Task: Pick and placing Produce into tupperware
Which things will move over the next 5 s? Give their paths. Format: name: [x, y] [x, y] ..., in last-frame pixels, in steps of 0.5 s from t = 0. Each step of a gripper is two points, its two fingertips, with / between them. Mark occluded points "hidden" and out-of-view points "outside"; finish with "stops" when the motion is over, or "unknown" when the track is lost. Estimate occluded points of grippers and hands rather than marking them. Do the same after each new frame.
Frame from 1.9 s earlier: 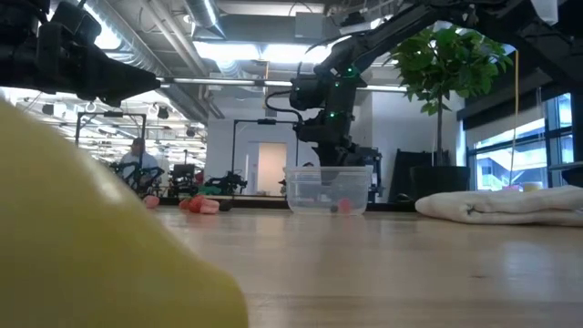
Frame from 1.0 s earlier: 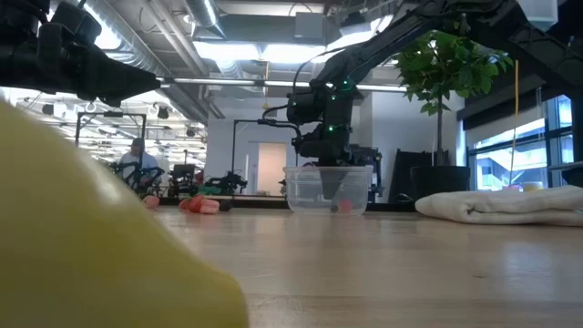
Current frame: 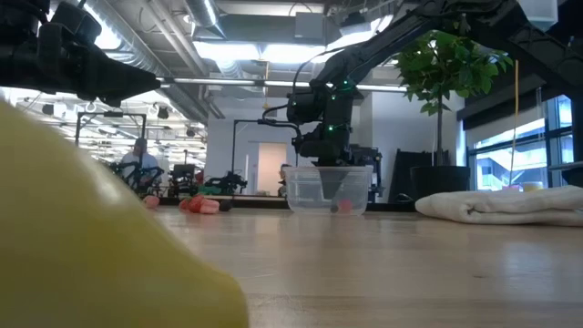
robot's right gripper: [327, 197]/[330, 197] [327, 197]/[330, 197] [327, 197]/[330, 197] [324, 197]/[332, 197] [323, 163]/[331, 165] [332, 85]/[338, 94] [418, 57]/[419, 71] outside/[567, 159] outside outside outside

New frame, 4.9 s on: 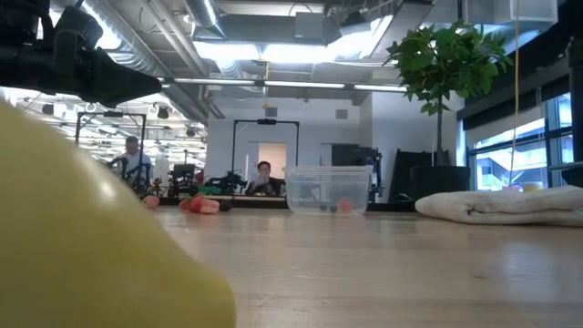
robot's right gripper: outside outside outside outside [304, 21]/[302, 33] [288, 26]/[292, 30] [299, 124]/[302, 125] [317, 179]/[320, 179] [320, 193]/[323, 193] stops

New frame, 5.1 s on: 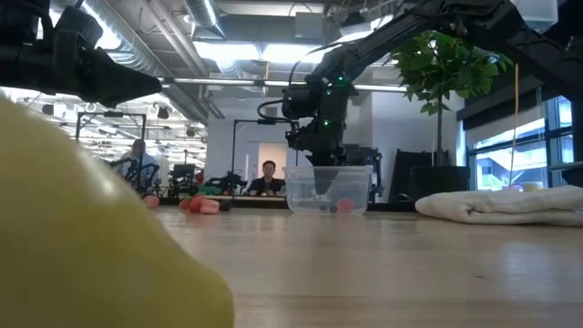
robot's right gripper: [319, 192]/[322, 192] [319, 192]/[322, 192] [319, 192]/[322, 192] [319, 192]/[322, 192] [318, 192]/[324, 192] [330, 175]/[335, 176] [334, 98]/[340, 105] [400, 53]/[400, 66] outside outside outside

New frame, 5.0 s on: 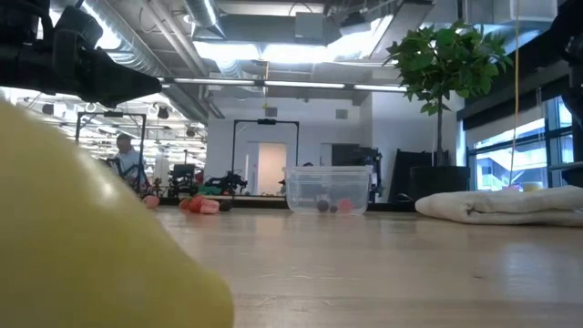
robot's right gripper: outside outside outside outside outside outside outside outside outside outside [455, 37]/[436, 65]

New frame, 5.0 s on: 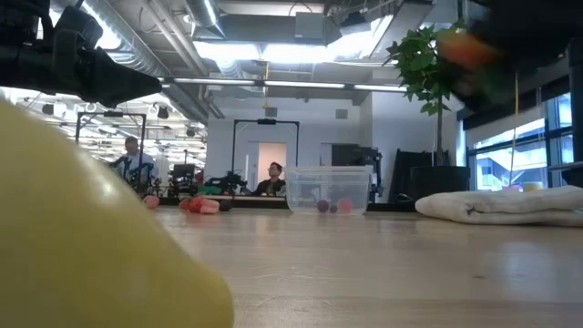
red strawberry: [470, 58] [307, 16] hidden hidden hidden hidden hidden hidden hidden hidden hidden
robot's right gripper: [455, 37]/[436, 65] [296, 15]/[298, 26] [327, 48]/[331, 53] [325, 130]/[330, 131] [320, 162]/[325, 162] [327, 182]/[331, 182] [327, 182]/[332, 182] [327, 182]/[332, 182] [328, 194]/[332, 194] stops

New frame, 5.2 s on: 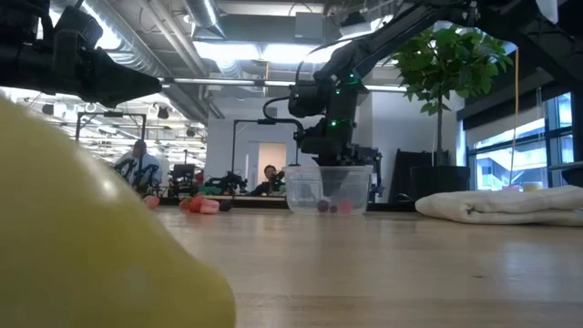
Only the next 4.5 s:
robot's right gripper: [327, 194]/[332, 194] [327, 194]/[332, 194] [326, 194]/[333, 194] [326, 185]/[334, 184] [318, 96]/[326, 102] [349, 36]/[349, 50] [410, 60]/[398, 76] [426, 101]/[417, 109] [423, 95]/[420, 103] [433, 97]/[431, 106]

